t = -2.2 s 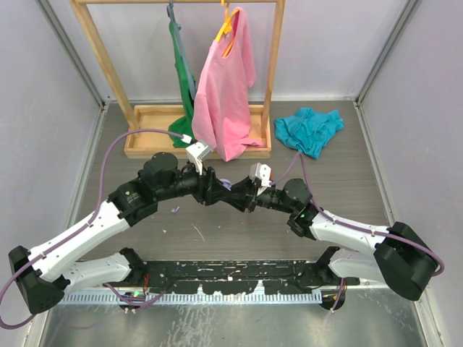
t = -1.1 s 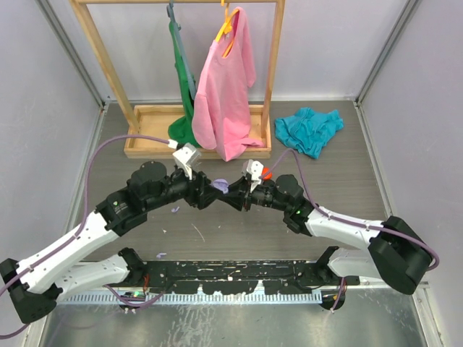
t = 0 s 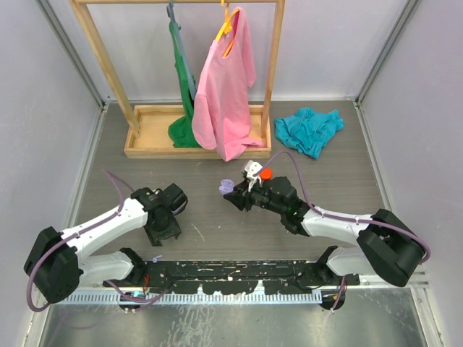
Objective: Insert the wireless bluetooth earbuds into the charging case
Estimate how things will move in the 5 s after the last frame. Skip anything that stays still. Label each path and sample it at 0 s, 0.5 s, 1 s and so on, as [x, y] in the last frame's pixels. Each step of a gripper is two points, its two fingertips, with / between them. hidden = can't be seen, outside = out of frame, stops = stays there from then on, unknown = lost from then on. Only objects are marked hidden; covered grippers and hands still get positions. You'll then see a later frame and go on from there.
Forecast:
purple earbud: hidden [175, 210] [176, 210] [180, 211] [187, 214] [187, 215] [187, 215] [188, 215] [185, 212] hidden hidden
robot's left gripper: [162, 244]/[174, 237] [162, 222]/[171, 212] [170, 210]/[177, 203] [174, 211]/[177, 209] [184, 212]/[188, 212] [181, 212]/[192, 213] [179, 212]/[189, 210] [183, 213]/[190, 212] [183, 213]/[187, 212] [184, 194]/[188, 193] [194, 178]/[197, 178]

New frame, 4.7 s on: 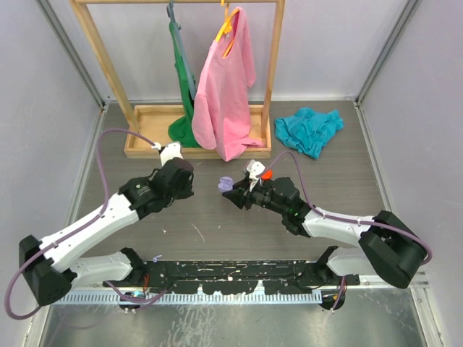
robot's left gripper: [186, 186]/[190, 185] [200, 176]/[204, 177] [215, 174]/[219, 175] [220, 178]/[224, 180] [222, 180]/[225, 183] [224, 181]/[227, 184] [223, 182]/[226, 184] [223, 183]/[226, 185] [225, 185]/[228, 187] [225, 186]/[228, 189] [225, 185]/[233, 192]

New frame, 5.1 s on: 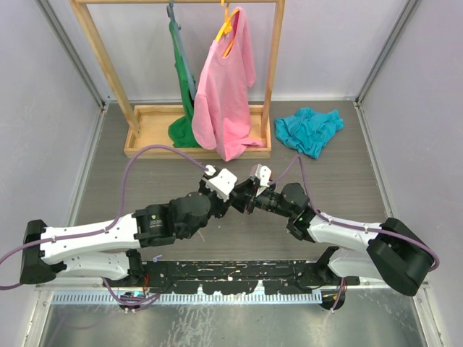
robot's left gripper: [222, 182]/[234, 191] [212, 176]/[230, 186] [207, 183]/[225, 191] [201, 181]/[218, 187] [214, 185]/[227, 189] [222, 187]/[231, 190] [223, 189]/[227, 190] [217, 183]/[221, 185] [218, 185]/[221, 187] [219, 186]/[223, 188] [221, 187]/[224, 189]

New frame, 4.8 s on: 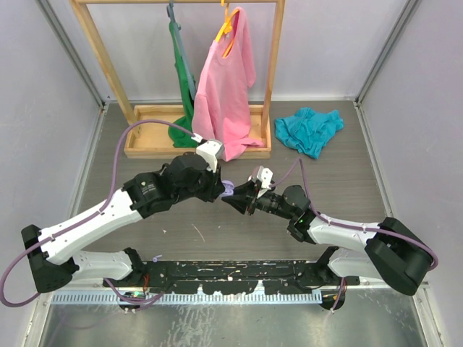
purple earbud: [157, 258] [157, 258] [157, 258] [157, 258] [157, 258] [157, 258] [157, 258] [157, 258] [158, 257] [170, 247] [178, 233]
robot's left gripper: [220, 187]/[224, 188] [221, 190]/[225, 191] [216, 188]/[229, 194] [209, 187]/[223, 193] [203, 186]/[217, 191] [175, 208]/[194, 209] [154, 248]/[171, 240] [152, 259]/[164, 247] [155, 260]/[166, 250] [166, 249]/[172, 244] [184, 224]/[193, 218]

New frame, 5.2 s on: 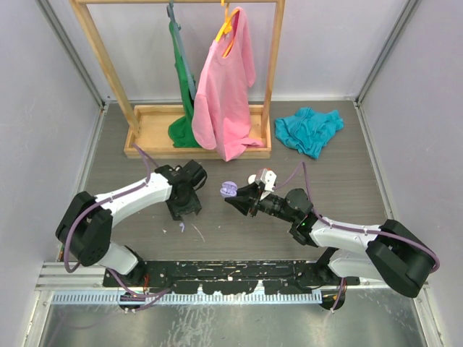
purple charging case: [229, 189] [229, 189] [229, 189] [229, 189] [227, 191] [224, 194] [219, 191] [216, 188] stops
purple earbud: [229, 192] [229, 192] [229, 192] [229, 192] [227, 193] [224, 196] [219, 193] stops
purple earbud: [182, 226] [182, 226] [182, 226] [182, 226] [183, 222] [185, 211] [192, 197] hidden hidden hidden hidden
robot's left gripper: [182, 218]/[194, 213] [175, 224]/[185, 222] [177, 225]/[184, 223] [179, 225]/[184, 224] [180, 225]/[184, 224] [182, 207]/[185, 206] [188, 191]/[191, 191] [200, 181]/[202, 182] [211, 184]/[214, 186] stops
robot's right gripper: [226, 198]/[228, 192] [225, 198]/[228, 192] [225, 198]/[228, 192] [225, 198]/[228, 192] [225, 199]/[228, 193] [222, 203]/[224, 197] [217, 199]/[219, 193] [214, 196]/[216, 190] stops

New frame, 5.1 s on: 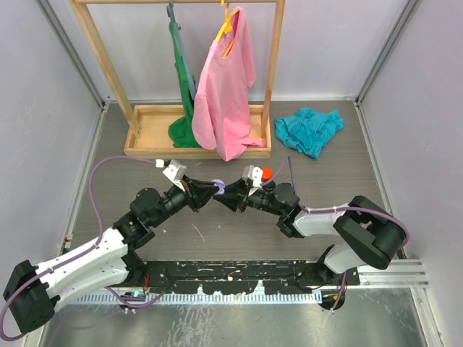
purple charging case: [218, 187] [218, 188] [218, 189] [217, 188] [217, 187] [216, 188] [216, 189] [215, 192] [211, 192] [209, 196] [208, 200]
purple earbud: [219, 190] [219, 191] [219, 192] hidden hidden hidden hidden hidden [211, 195] hidden hidden
robot's left gripper: [215, 184]/[217, 186] [214, 184]/[217, 186] [212, 185]/[217, 188] [211, 181]/[218, 185] [213, 184]/[221, 187] [212, 190]/[219, 192] [214, 185]/[222, 187] [216, 187]/[225, 192] [196, 179]/[209, 184] [208, 190]/[217, 195] [208, 192]/[215, 199]
robot's right gripper: [213, 196]/[216, 190] [213, 196]/[216, 190] [214, 197]/[216, 191] [213, 195]/[215, 189] [213, 196]/[215, 190] [213, 197]/[215, 191] [213, 198]/[215, 192] [212, 200]/[213, 193] [209, 201]/[210, 195] [207, 203]/[207, 196] [209, 208]/[210, 202]

